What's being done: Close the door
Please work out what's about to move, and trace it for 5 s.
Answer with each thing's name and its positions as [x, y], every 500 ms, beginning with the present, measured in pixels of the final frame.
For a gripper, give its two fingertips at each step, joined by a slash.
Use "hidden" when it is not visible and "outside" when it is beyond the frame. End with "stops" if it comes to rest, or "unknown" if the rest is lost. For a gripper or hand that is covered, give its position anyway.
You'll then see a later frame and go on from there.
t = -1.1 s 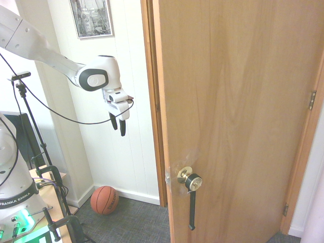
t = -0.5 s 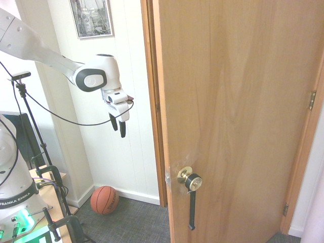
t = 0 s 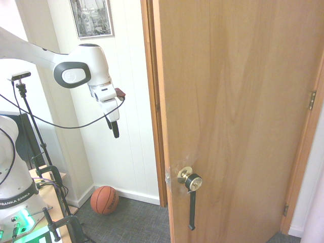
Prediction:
wooden door: [235, 119] [235, 119] [235, 119] [235, 119] [234, 119] [233, 119] [231, 117] [228, 113] [226, 110] stops
gripper: [118, 137]/[113, 129] [113, 148]/[113, 136] [111, 163]/[117, 145] [134, 179]/[143, 154] [176, 183]/[177, 155] [200, 161]/[198, 139] [183, 143]/[180, 127] [165, 116]/[161, 106] [158, 89]/[153, 84] [160, 100]/[154, 95] [154, 96]/[148, 88]

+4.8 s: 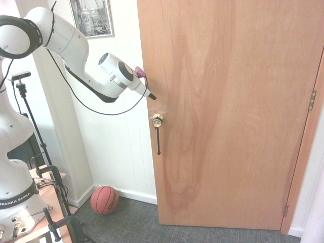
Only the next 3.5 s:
gripper: [156, 99]/[150, 92] [153, 97]/[148, 88] [148, 94]/[146, 90] [148, 86]/[148, 86] [154, 86]/[154, 86] [155, 94]/[155, 94] [158, 92]/[158, 92] [163, 88]/[163, 88]

